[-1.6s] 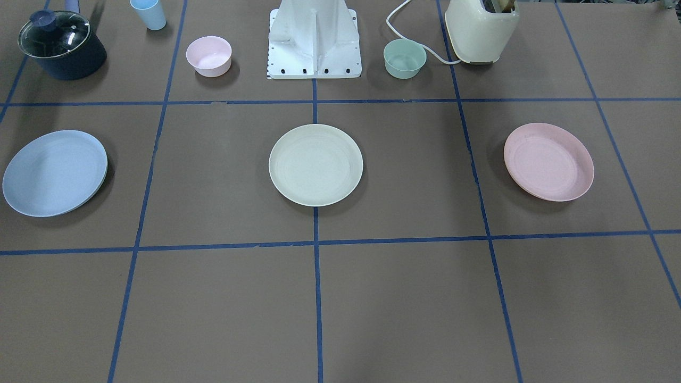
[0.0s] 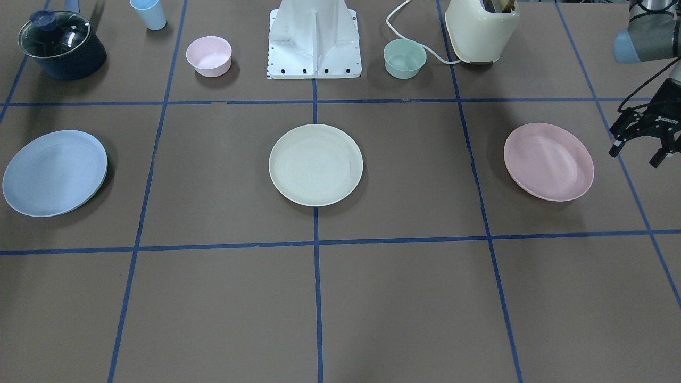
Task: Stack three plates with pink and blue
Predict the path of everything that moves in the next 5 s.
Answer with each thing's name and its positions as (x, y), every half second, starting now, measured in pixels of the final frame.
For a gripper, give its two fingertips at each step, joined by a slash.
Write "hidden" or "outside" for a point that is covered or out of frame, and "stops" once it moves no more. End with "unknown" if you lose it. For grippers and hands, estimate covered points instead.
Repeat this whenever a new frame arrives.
pink plate: (549, 162) (549, 162) (545, 159) (530, 152) (497, 142) (444, 140) (372, 146) (315, 152) (314, 161) stops
robot's left gripper: (653, 166)/(614, 156) (617, 171)/(583, 163) (593, 171)/(573, 166) (573, 164)/(571, 164) (552, 155)/(551, 154) (482, 150)/(481, 149) (381, 154)/(380, 154) (360, 156)/(358, 156) (383, 163)/(360, 158) (509, 182)/(470, 167) (631, 186)/(585, 169)
robot's right gripper: outside outside outside outside outside outside outside outside outside outside (22, 145)/outside

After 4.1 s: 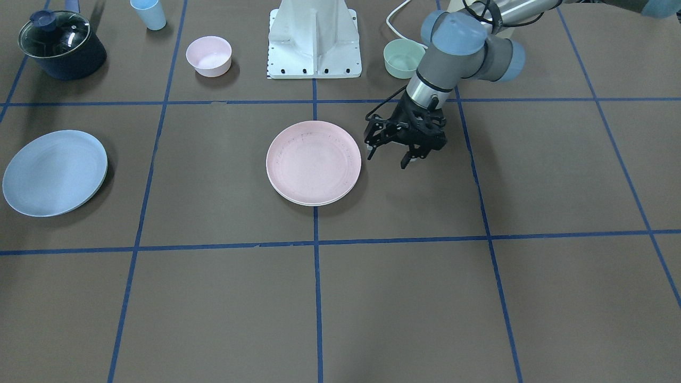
blue plate: (55, 173) (55, 173) (55, 173) (55, 173) (56, 173) (75, 172) (116, 170) (200, 166) (279, 161) (300, 156) (314, 154)
robot's left gripper: (399, 167)/(372, 159) (546, 186)/(505, 169) (638, 186)/(591, 169) (642, 185)/(595, 168) (643, 185)/(596, 168) (646, 185)/(598, 168) outside/(654, 172) outside outside stops
robot's right gripper: outside (9, 134)/outside (22, 149)/outside (19, 159)/outside (24, 167)/outside (23, 174)/(20, 174) (51, 177)/(50, 178) (122, 186)/(121, 187) (228, 169)/(226, 170) (267, 153)/(265, 154) (272, 156)/(261, 158)

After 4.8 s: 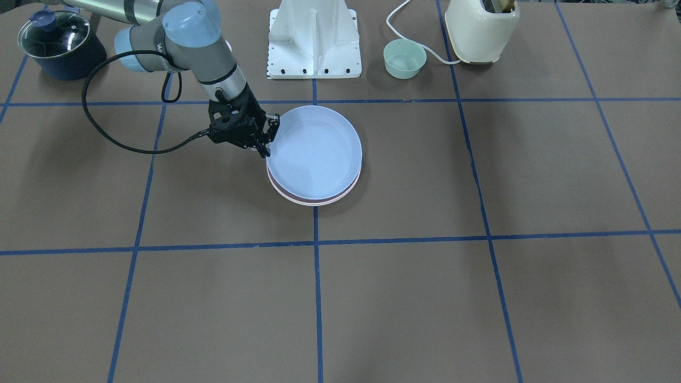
robot's right gripper: (270, 154)/(266, 155) (263, 161)/(236, 166) (197, 169)/(152, 179) (80, 177)/(29, 192) outside outside outside outside outside outside outside

